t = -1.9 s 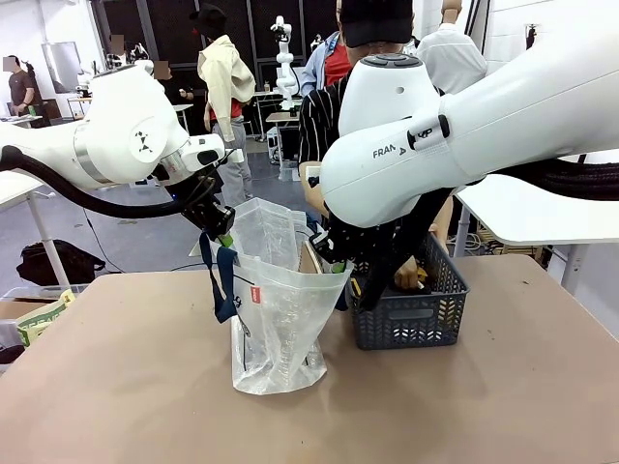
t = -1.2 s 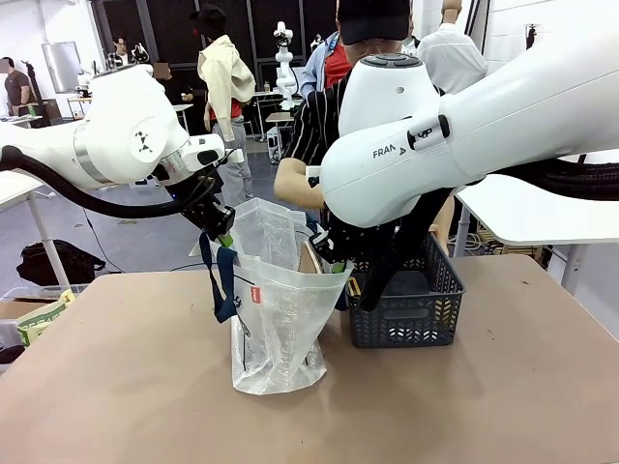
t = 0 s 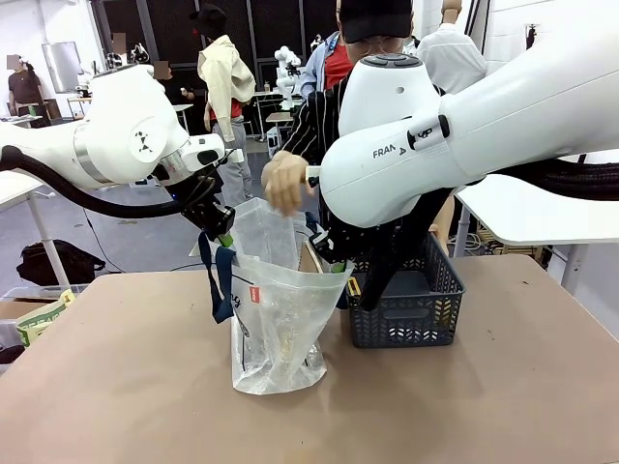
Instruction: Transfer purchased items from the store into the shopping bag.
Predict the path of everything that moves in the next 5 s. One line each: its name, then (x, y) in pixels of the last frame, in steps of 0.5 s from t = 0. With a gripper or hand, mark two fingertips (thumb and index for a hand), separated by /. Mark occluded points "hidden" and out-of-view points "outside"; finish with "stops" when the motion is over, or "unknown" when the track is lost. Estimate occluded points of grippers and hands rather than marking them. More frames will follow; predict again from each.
yellow utility knife: (357, 293) (357, 293) (357, 293) (400, 285) (421, 289) hidden hidden (400, 266) hidden hidden hidden
white tube with blue cap: (409, 332) (409, 332) (409, 332) (409, 332) (409, 332) (409, 330) (406, 317) (403, 287) (387, 298) (378, 322) (398, 308)
hand on the left: (299, 201)/(289, 216) (356, 267)/(346, 275) (364, 285)/(356, 292) (404, 284)/(404, 295) (424, 289)/(420, 310) (416, 300)/(411, 317) (408, 296)/(404, 308) (407, 274)/(402, 288) (392, 263)/(384, 275) (381, 279)/(371, 290) (398, 301)/(389, 314)

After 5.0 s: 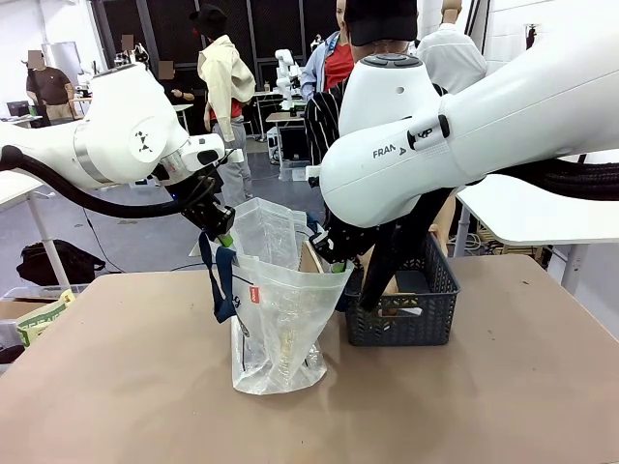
translucent shopping bag with blue handles: (282, 298) (282, 298) (282, 298) (282, 298) (282, 298) (280, 298) (274, 299) (270, 303) (267, 305) stops
dark gray plastic basket: (397, 288) (397, 288) (397, 288) (397, 288) (397, 288) (393, 264) (392, 233) (419, 217) (457, 192) (481, 171) (520, 178)
white tube with blue cap: (398, 308) hidden hidden (282, 365) (282, 365) (282, 366) hidden hidden hidden hidden hidden
flat brown cardboard box: (309, 302) (309, 302) (309, 302) (309, 302) (309, 302) (304, 303) (289, 306) (278, 308) (272, 309) (273, 313) (279, 318)
hand on the left: (398, 301)/(389, 314) (375, 236)/(365, 247) (328, 233)/(312, 244) (312, 221)/(298, 231) (343, 225)/(335, 237) (347, 223)/(341, 239) (348, 199)/(350, 214) (369, 195)/(374, 210) (404, 174)/(421, 184) (440, 159)/(457, 164) (493, 166)/(512, 171)
hand on the right: (430, 228)/(446, 255) (430, 228)/(446, 255) (430, 228)/(446, 255) (430, 228)/(446, 255) (430, 228)/(444, 254) (420, 210)/(433, 231) (407, 185)/(421, 201) (406, 175)/(427, 186) outside outside outside
robot's left gripper: (229, 244)/(229, 244) (229, 244)/(229, 244) (229, 244)/(229, 244) (229, 244)/(229, 244) (229, 244)/(229, 244) (233, 243)/(233, 243) (257, 243)/(257, 243) (260, 243)/(259, 243) (260, 241)/(260, 241) stops
robot's right gripper: (339, 272)/(338, 272) (339, 272)/(338, 272) (339, 272)/(338, 272) (339, 272)/(338, 272) (339, 272)/(338, 272) (334, 272)/(333, 272) (300, 262)/(299, 262) (281, 262)/(280, 262) (262, 266)/(261, 266) (245, 278)/(244, 279) (233, 285)/(232, 285)

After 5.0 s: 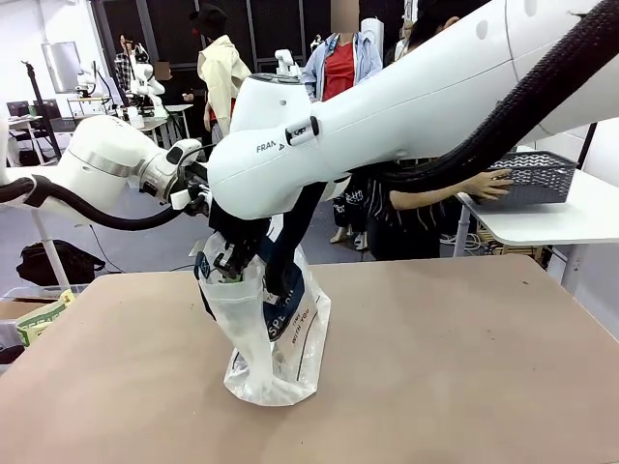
dark gray plastic basket: (520, 178) (548, 181) (554, 184) stops
flat brown cardboard box: (279, 318) (280, 320) (282, 323) (287, 325) stops
hand on the left: (493, 166)/(512, 171) (520, 166)/(547, 174) (524, 172)/(552, 182) (523, 177)/(546, 194) (522, 180)/(541, 197) (522, 181)/(540, 198) (523, 181)/(540, 198) (524, 182)/(540, 198) stops
hand on the right: outside (503, 155)/(514, 168) (501, 159)/(513, 171) (499, 161)/(510, 174) (499, 161)/(510, 175) (499, 161)/(510, 175) (501, 160)/(509, 174) (490, 161)/(495, 164) outside outside outside
robot's left gripper: (261, 238)/(261, 238) (261, 236)/(261, 237) (263, 228)/(265, 236) (256, 214)/(267, 228) (255, 213)/(267, 227) (266, 213)/(271, 226) (277, 219)/(275, 231) (282, 221)/(275, 232) (285, 226)/(278, 235) (284, 234)/(281, 237) (283, 235)/(283, 235)

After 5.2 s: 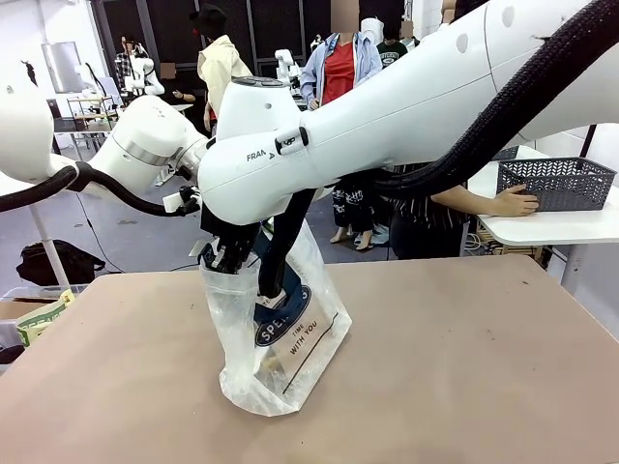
translucent shopping bag with blue handles: (276, 312) (279, 311) (280, 310) (280, 310) (280, 310) (278, 310) (266, 305) (239, 294) (131, 271) (56, 293) (41, 300)
yellow utility knife: (270, 364) (270, 364) (270, 364) (270, 364) (270, 364) hidden hidden hidden (133, 345) (31, 382) (26, 385)
white tube with blue cap: (258, 365) (259, 364) (259, 364) (259, 364) (259, 364) (262, 372) (259, 374) (249, 367) (111, 356) (15, 392) (13, 397)
flat brown cardboard box: (291, 327) (291, 327) (291, 327) (291, 327) (291, 327) (289, 325) (278, 320) (252, 309) (150, 295) (77, 324) (65, 327)
hand on the right: outside outside (477, 162)/(483, 160) (485, 173)/(489, 156) (472, 174)/(479, 170) (475, 184)/(482, 179) (477, 190)/(485, 184) (477, 190)/(485, 184) (481, 191)/(488, 185) stops
robot's left gripper: (283, 235)/(283, 235) (285, 235)/(285, 235) (284, 235)/(284, 235) (284, 235)/(283, 235) (284, 235)/(283, 235) (284, 236)/(283, 236) (278, 234)/(277, 234) (237, 216)/(236, 216) (164, 198)/(163, 198) (77, 212)/(77, 212) (48, 223)/(47, 223)
robot's right gripper: (228, 285)/(227, 287) (247, 270)/(230, 284) (291, 229)/(258, 254) (367, 204)/(329, 224) (521, 213)/(471, 223) (601, 285)/(543, 281) (595, 293)/(539, 285) stops

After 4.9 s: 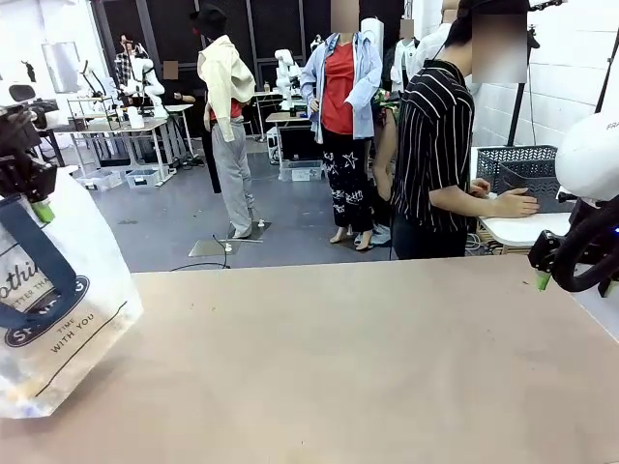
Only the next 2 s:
translucent shopping bag with blue handles: (39, 298) (50, 307) (60, 307) stops
yellow utility knife: (23, 387) (35, 381) stops
white tube with blue cap: (12, 398) (19, 394) (25, 392) stops
flat brown cardboard box: (63, 326) (75, 332) stops
robot's left gripper: (49, 220)/(48, 220) (61, 216)/(44, 219) (113, 150)/(76, 151) (220, 193)/(185, 192) (254, 240)/(223, 242)

